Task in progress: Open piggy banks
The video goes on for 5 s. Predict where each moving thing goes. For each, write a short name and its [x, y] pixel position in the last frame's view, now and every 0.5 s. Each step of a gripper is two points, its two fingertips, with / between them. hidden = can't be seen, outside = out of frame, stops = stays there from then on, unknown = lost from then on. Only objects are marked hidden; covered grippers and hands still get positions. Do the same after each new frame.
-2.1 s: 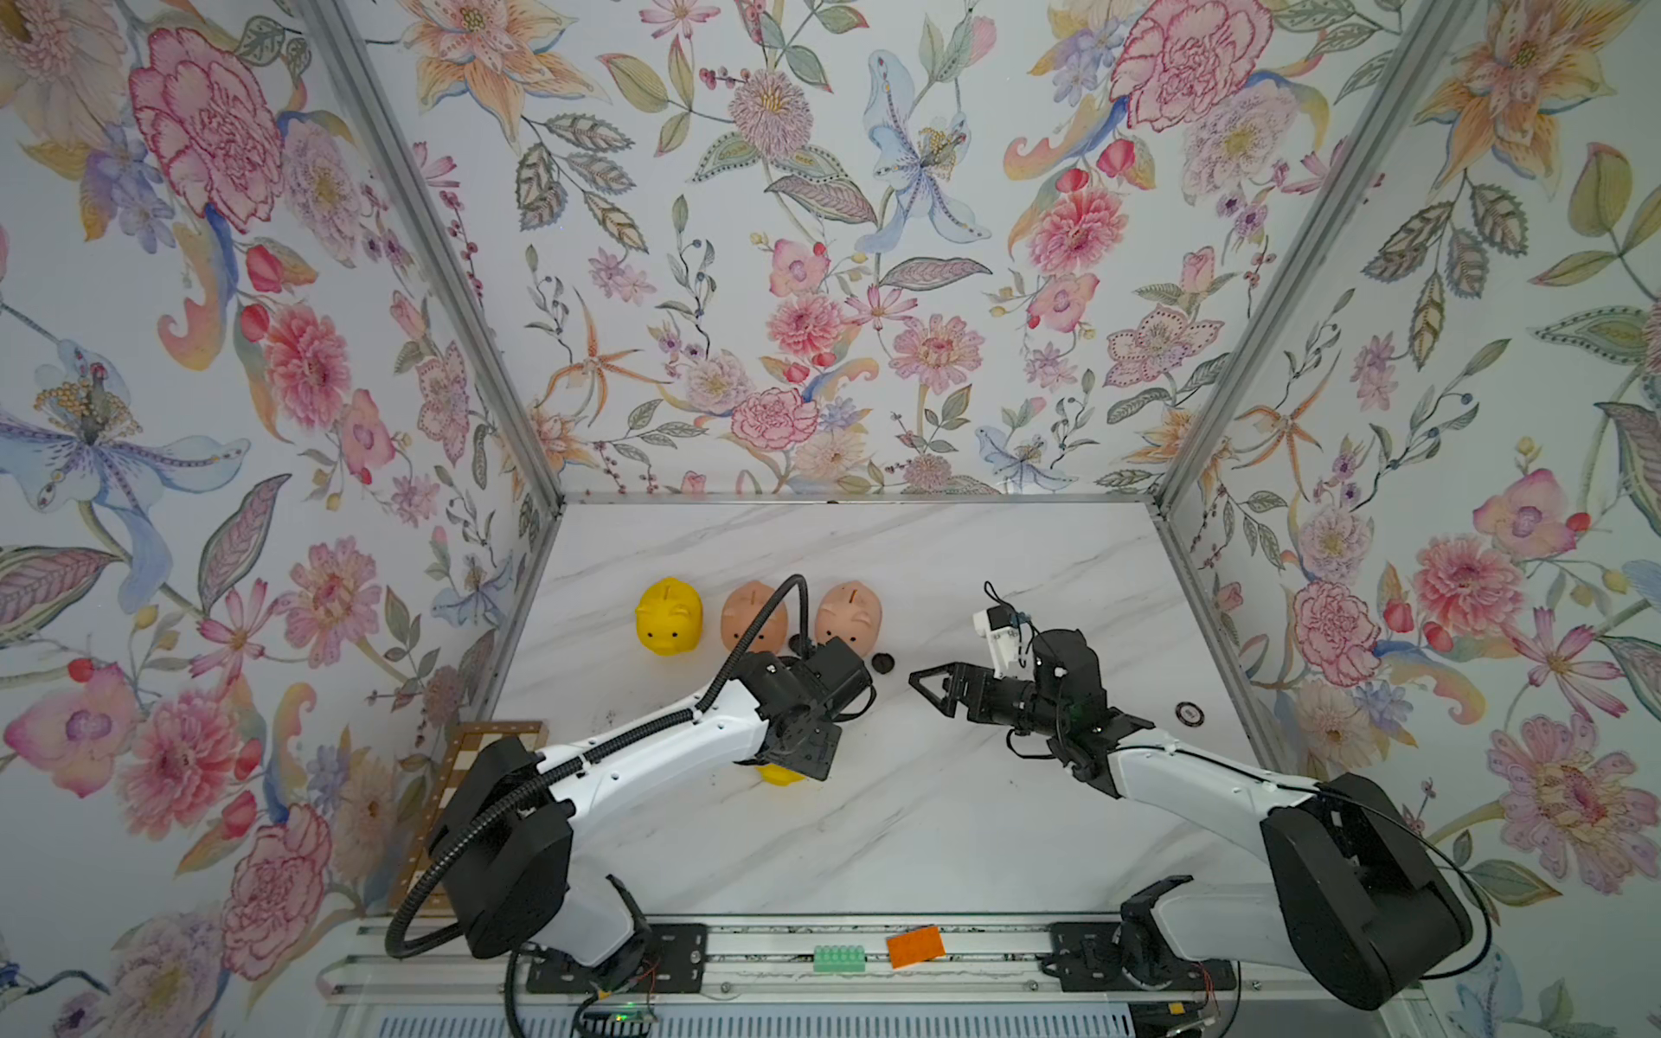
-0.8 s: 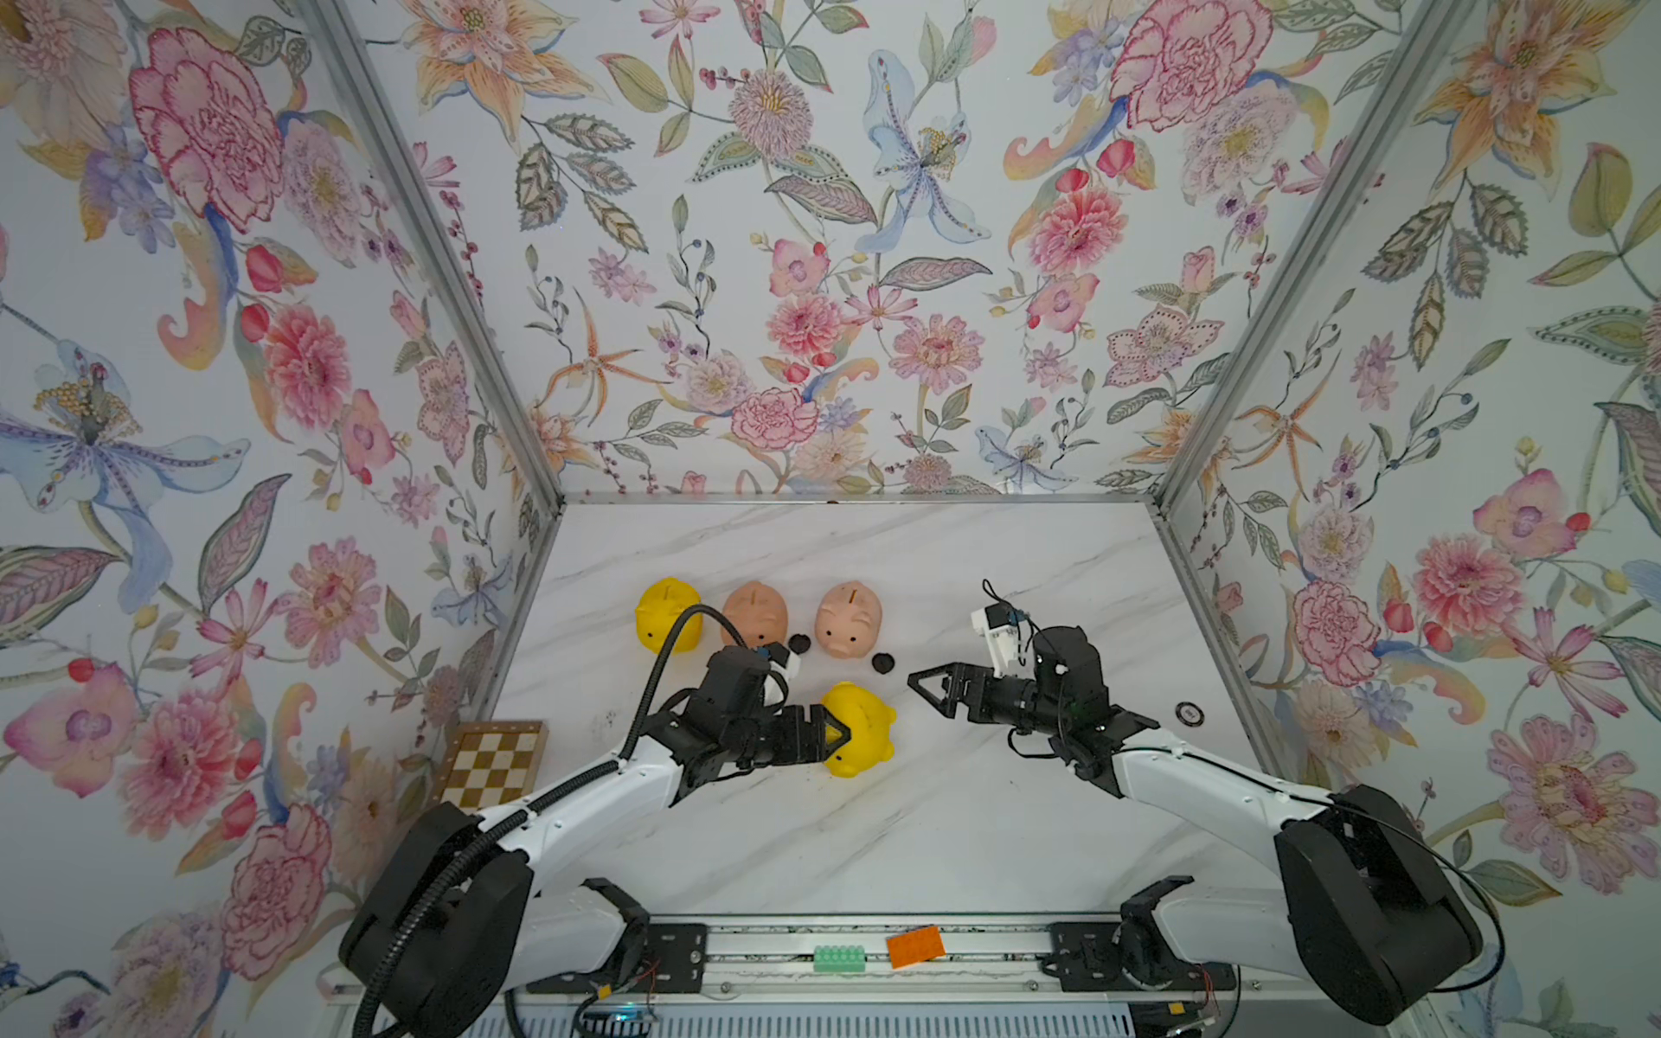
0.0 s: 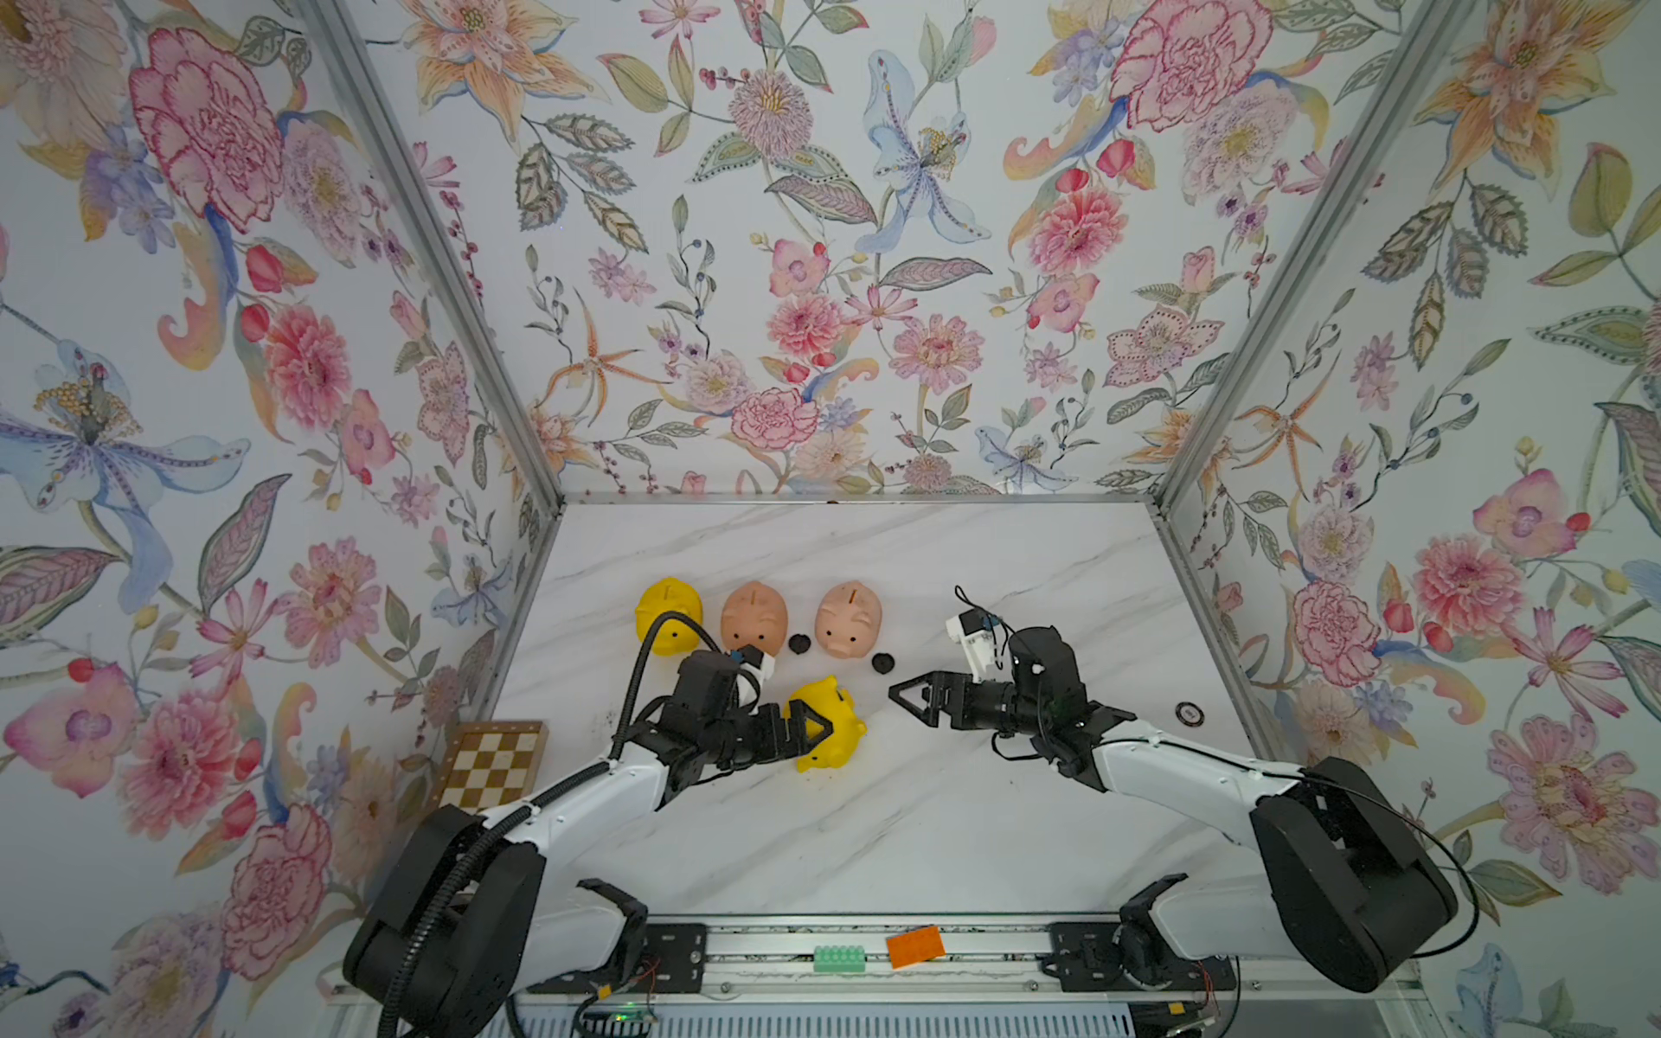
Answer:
robot's left gripper: [784, 739]/[830, 727] [778, 733]/[824, 720] [776, 719]/[822, 707] [773, 711]/[820, 706] [773, 697]/[818, 697] [781, 704]/[827, 707] [787, 696]/[827, 695] stops
robot's right gripper: [890, 693]/[922, 695] [857, 704]/[892, 700] [845, 728]/[880, 719] [839, 742]/[874, 731] [837, 742]/[872, 730] [837, 743]/[872, 731] [855, 728]/[887, 722] [841, 725]/[860, 723] [835, 730]/[847, 730] [830, 734]/[839, 734] [823, 731]/[827, 731]

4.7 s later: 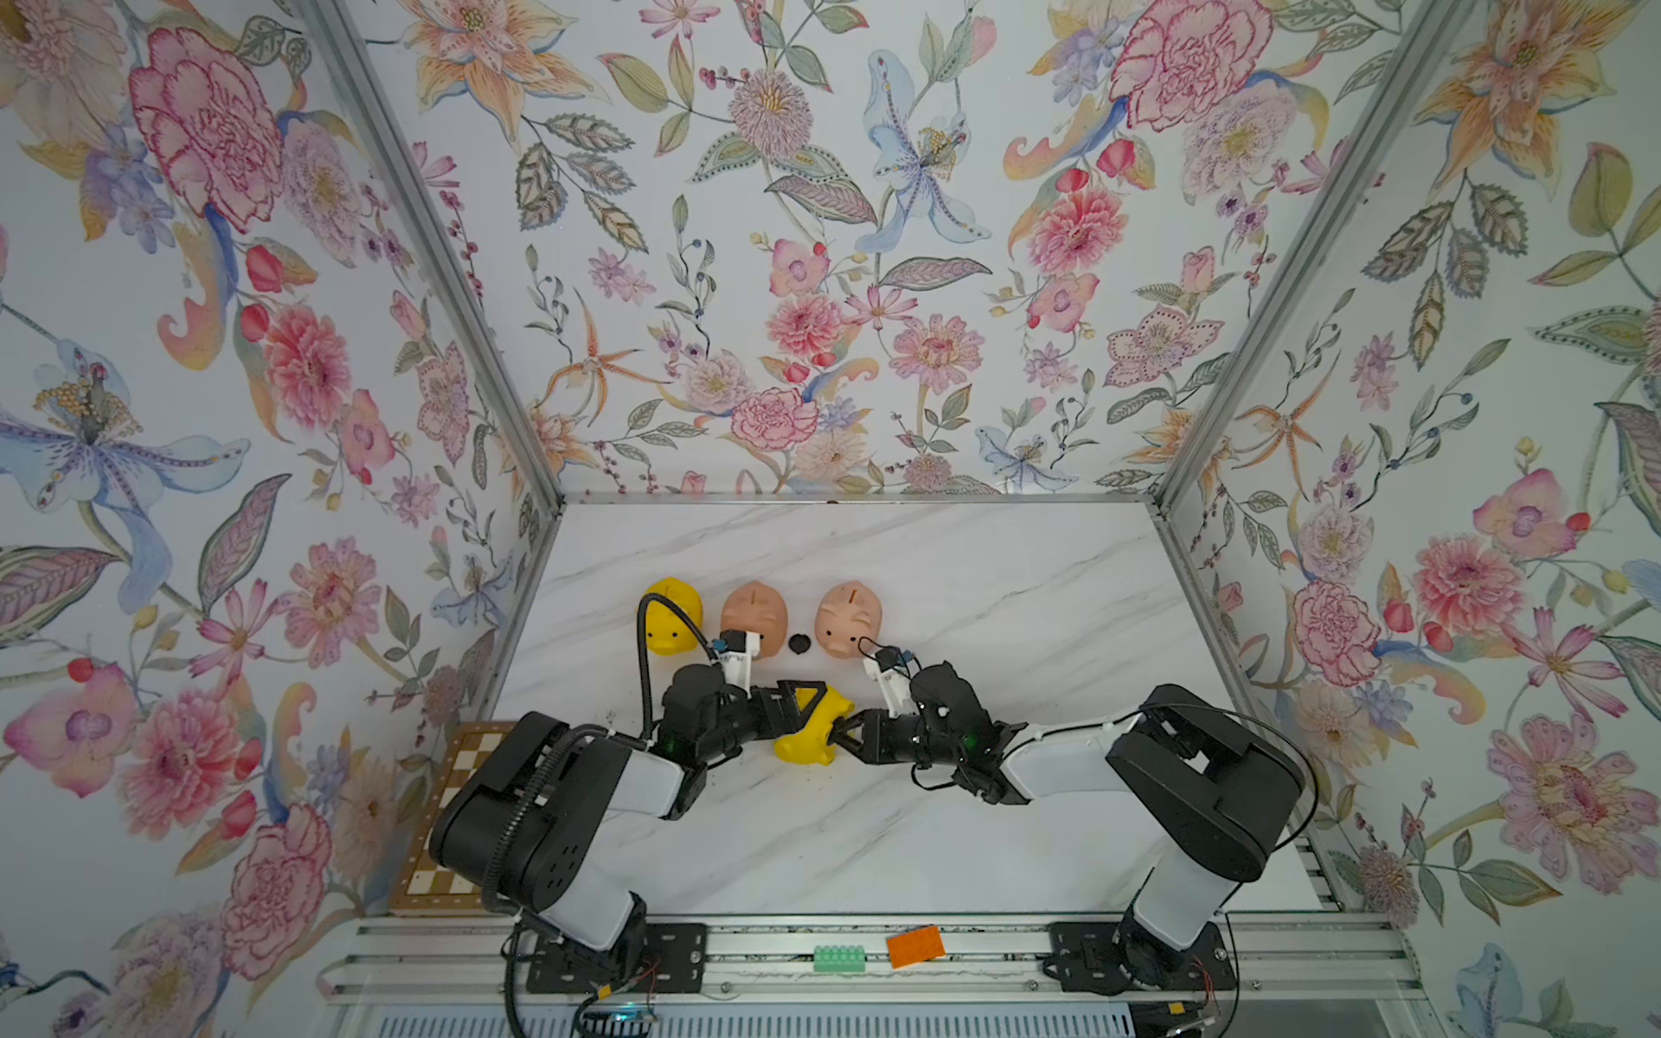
robot's right gripper: [828, 733]/[837, 733] [824, 731]/[825, 731] [823, 730]/[825, 730] [824, 729]/[825, 729] [828, 732]/[830, 730] [826, 733]/[827, 732] [832, 746]/[833, 744] [850, 762]/[852, 760] [848, 758]/[861, 745] [837, 745]/[847, 736] [826, 735]/[837, 726]

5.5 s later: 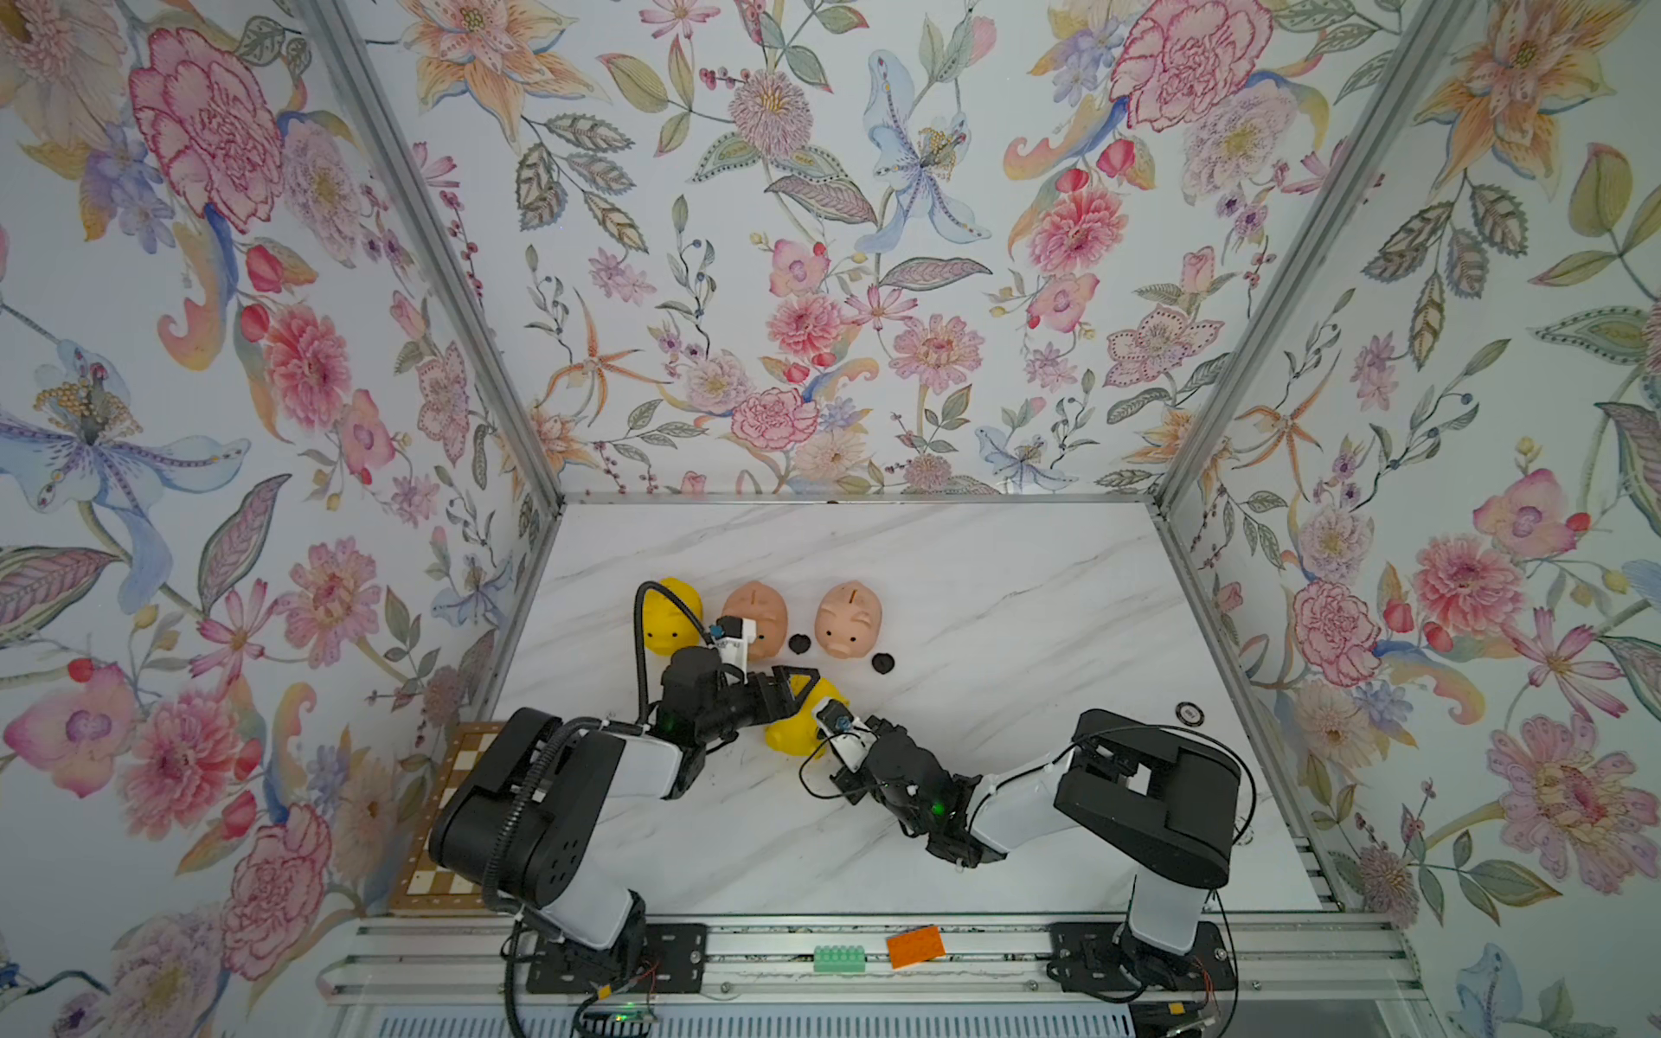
black round plug: hidden hidden hidden [820, 730] [820, 732] hidden [918, 679] [990, 667] stops
robot's right gripper: [822, 728]/[826, 724] [818, 725]/[820, 724] [816, 726]/[818, 725] [814, 729]/[815, 727] [818, 743]/[818, 741] [847, 732]/[849, 730] [916, 671]/[918, 670] [995, 673]/[997, 673] [987, 672]/[991, 673] [933, 668]/[966, 667] [822, 761]/[849, 754]

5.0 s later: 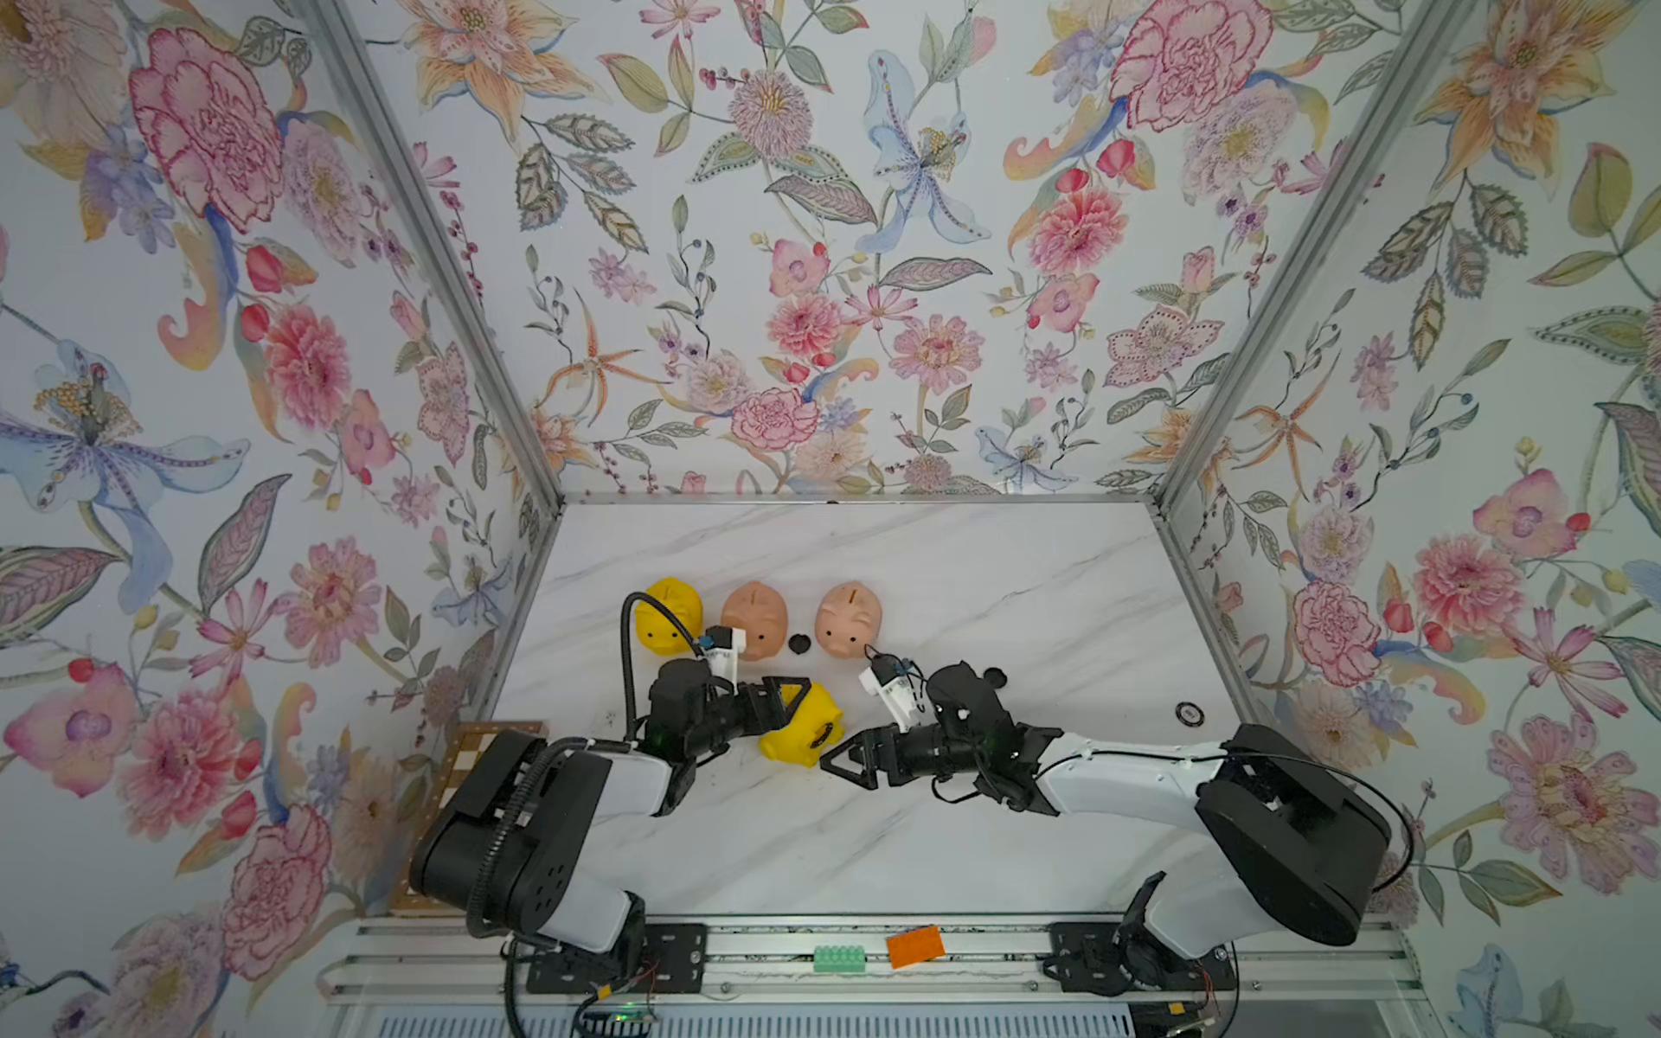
yellow piggy bank: [802, 724] [798, 724] [797, 727] [789, 729] [776, 734] [768, 734] [767, 736] [763, 734] [762, 733] [759, 727] [756, 720]
robot's left gripper: [775, 694]/[808, 688] [776, 695]/[808, 689] [776, 696]/[809, 690] [762, 704]/[803, 693] [745, 709]/[787, 694] [743, 712]/[784, 695] [746, 713]/[785, 696] [742, 714]/[779, 695] [740, 713]/[779, 693] [728, 689]/[766, 670] [715, 696]/[754, 674]
robot's right gripper: [822, 761]/[849, 754] [801, 734]/[824, 740] [794, 722]/[813, 732] [792, 723]/[810, 733] [790, 725]/[808, 737] [779, 726]/[795, 734] stops

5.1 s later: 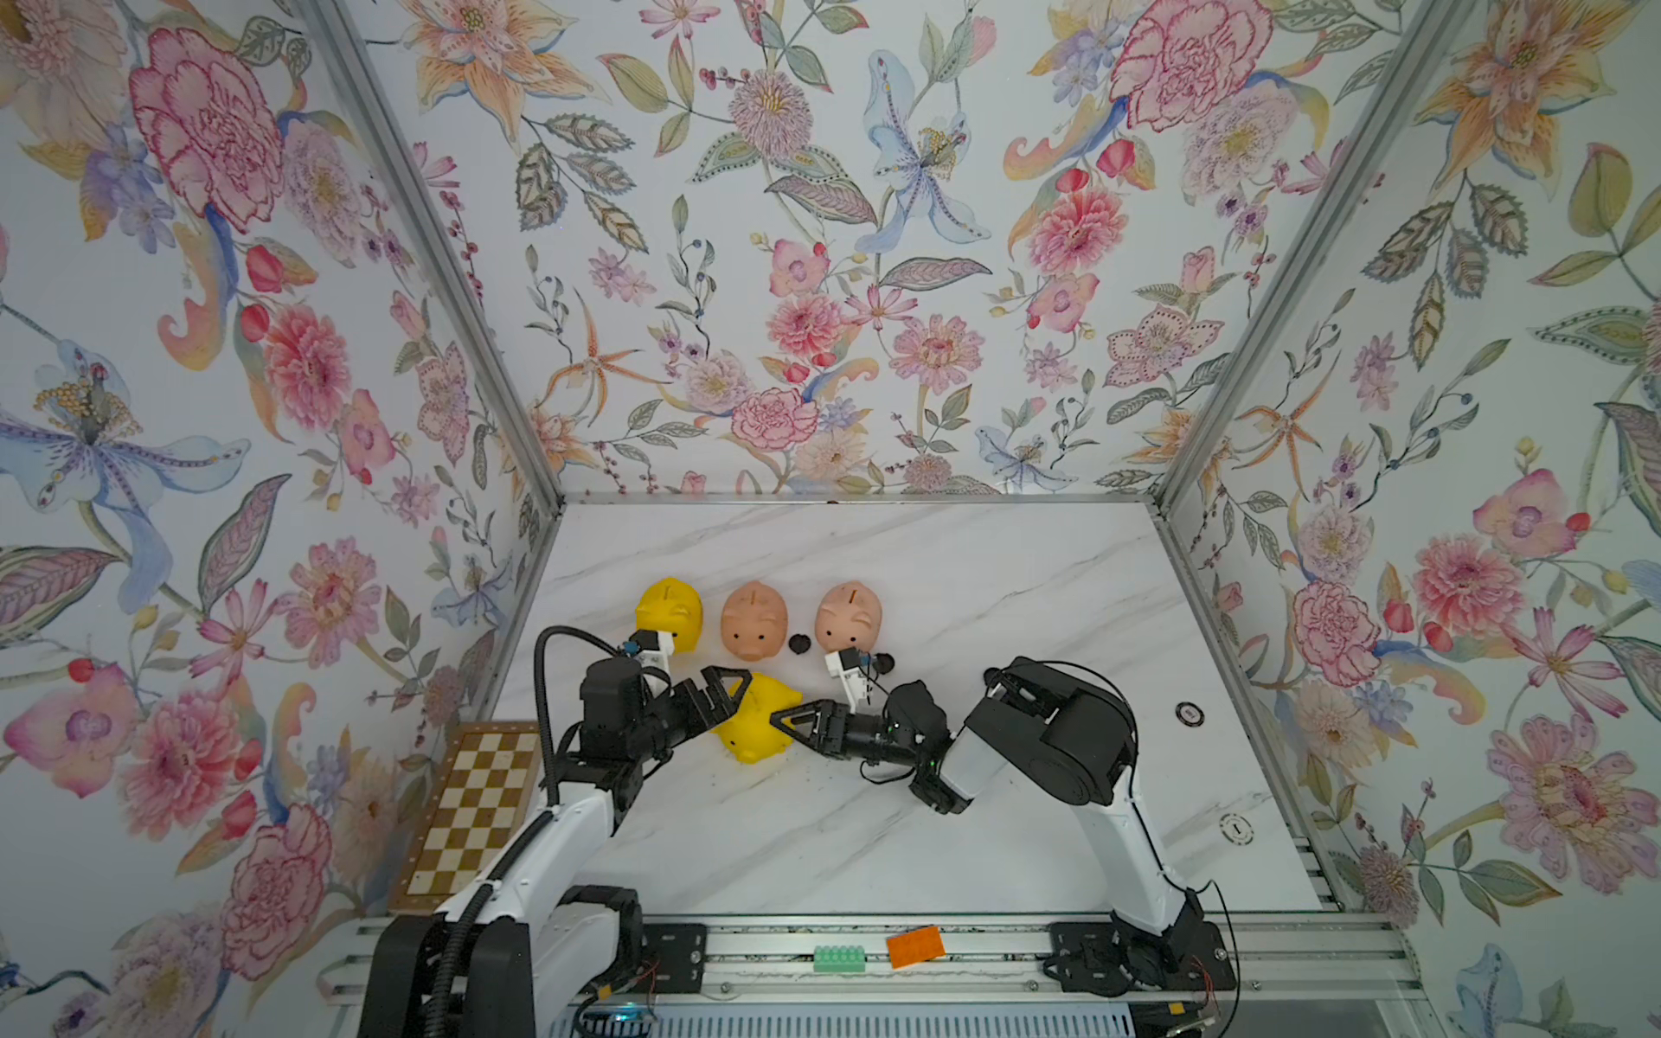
yellow piggy bank: [755, 719] [757, 715] [758, 714] [758, 712] [758, 709] [758, 707] [761, 698] [765, 665] [843, 654] [915, 636] [947, 619]
robot's left gripper: [707, 698]/[747, 675] [694, 729]/[728, 700] [700, 726]/[728, 701] [705, 720]/[730, 696] [714, 717]/[733, 695] [713, 713]/[731, 694] [710, 694]/[727, 680] [708, 648]/[747, 645] [779, 643]/[828, 648] [890, 592]/[946, 605] [927, 586]/[983, 599]
robot's right gripper: [772, 719]/[784, 726] [770, 718]/[782, 725] [771, 715]/[782, 722] [770, 714]/[782, 722] [771, 711]/[782, 719] [773, 706]/[783, 715] [810, 705]/[825, 713] [862, 666]/[911, 663] [994, 657]/[1055, 670] [1014, 667]/[1074, 685] [1039, 672]/[1099, 696]

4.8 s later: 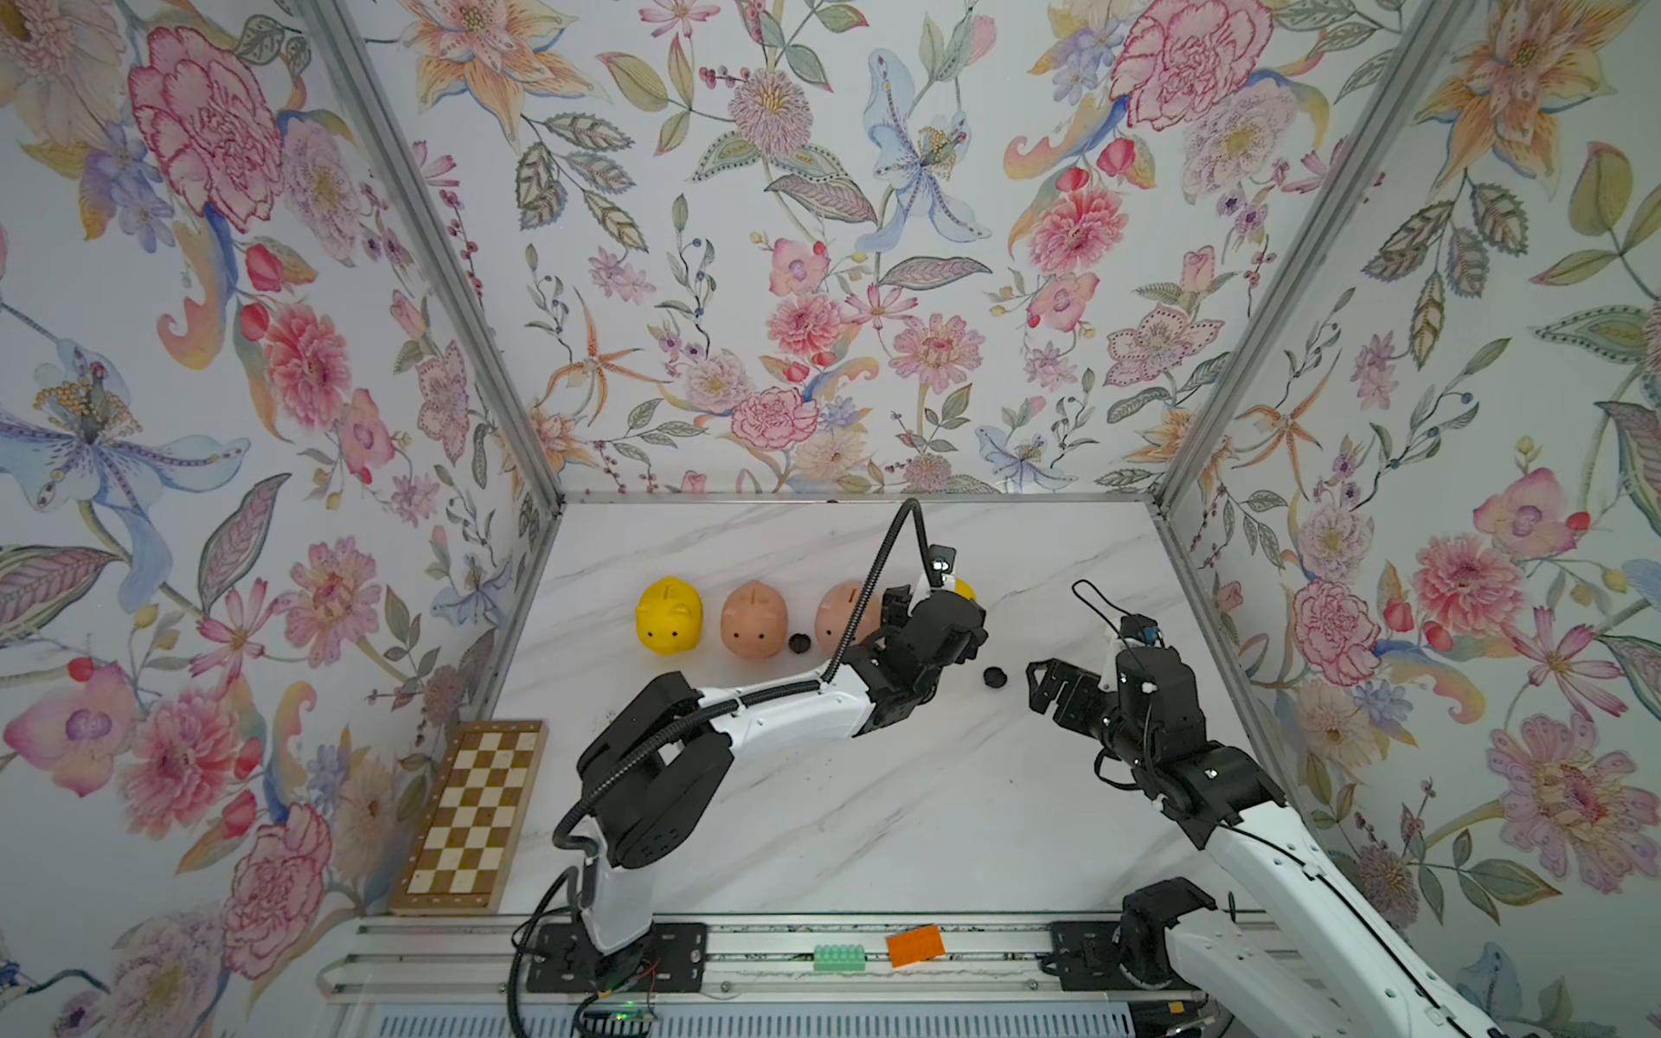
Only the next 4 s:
robot's left gripper: [912, 588]/[969, 601] [922, 596]/[976, 607] [924, 608]/[978, 618] [920, 609]/[983, 619] [881, 584]/[952, 602] [663, 635]/[738, 640] [577, 670]/[648, 655] [602, 653]/[670, 648] [606, 644]/[674, 640]
robot's right gripper: [1031, 669]/[1090, 692] [1046, 671]/[1105, 695] [1038, 676]/[1096, 695] [1032, 681]/[1090, 698] [1026, 667]/[1085, 681] [1044, 653]/[1115, 654] [1065, 660]/[1136, 664] [1082, 653]/[1151, 663] [1094, 631]/[1161, 647]

